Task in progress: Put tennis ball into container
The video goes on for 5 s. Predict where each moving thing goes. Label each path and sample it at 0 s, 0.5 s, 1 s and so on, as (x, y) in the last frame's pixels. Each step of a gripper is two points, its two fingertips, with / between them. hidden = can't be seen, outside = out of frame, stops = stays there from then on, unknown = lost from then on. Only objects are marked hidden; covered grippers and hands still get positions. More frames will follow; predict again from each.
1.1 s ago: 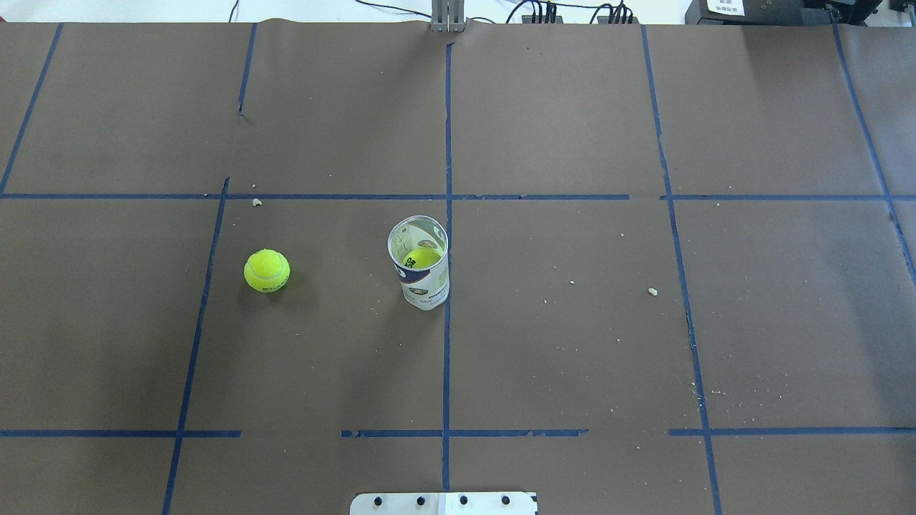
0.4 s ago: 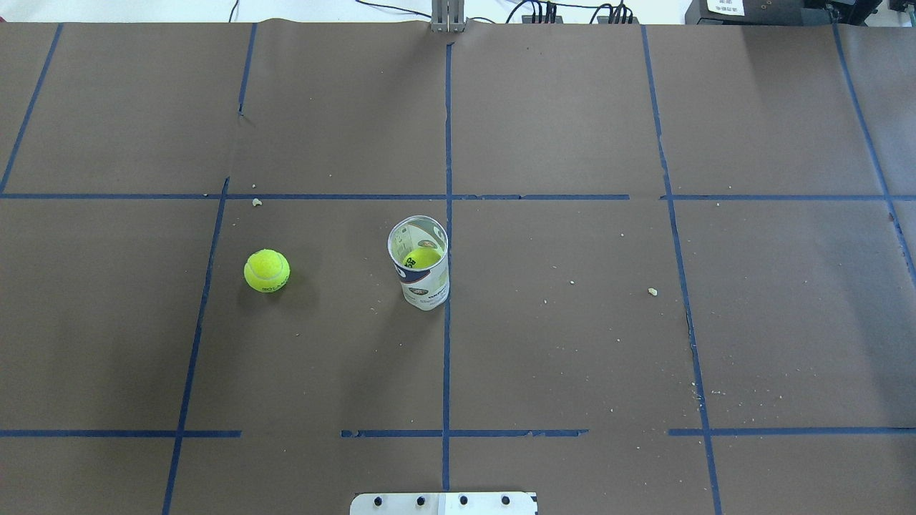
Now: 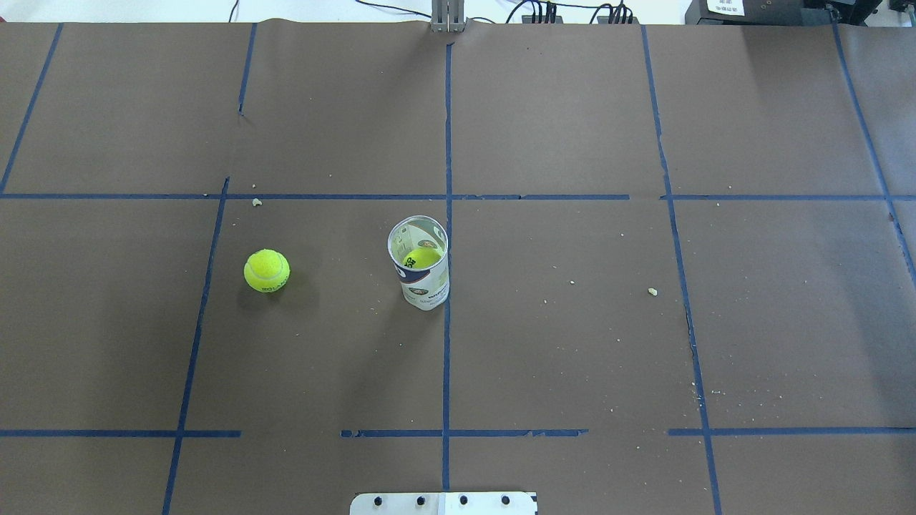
yellow tennis ball: (266, 270) (266, 270) (266, 270) (266, 270) (266, 270) (266, 270) (263, 265) (260, 261) (260, 254) (286, 217) (376, 197)
robot's left gripper: outside outside (51, 165)/(105, 169) (177, 218)/(229, 213) (229, 248)/(282, 242) (239, 263)/(292, 258) (242, 274)/(293, 270) (251, 275)/(287, 270) (238, 256)/(279, 250) (267, 225)/(314, 213) (366, 207)/(413, 191)

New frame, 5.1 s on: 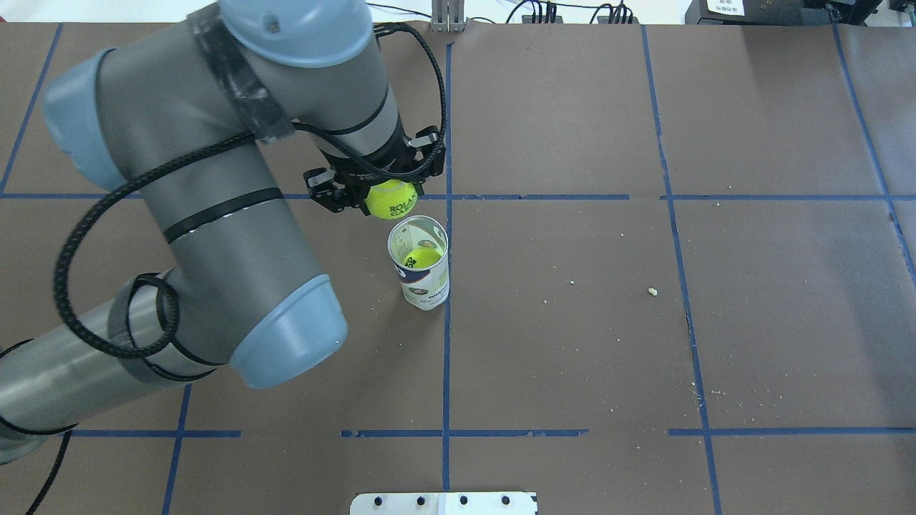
yellow tennis ball: (391, 195) (405, 220) (419, 245) stops
robot's left gripper: (376, 210)/(423, 193) (399, 243)/(445, 228) (393, 250)/(443, 234) (382, 248)/(451, 230) (295, 198)/(366, 194) (97, 104)/(162, 122) outside outside outside outside outside

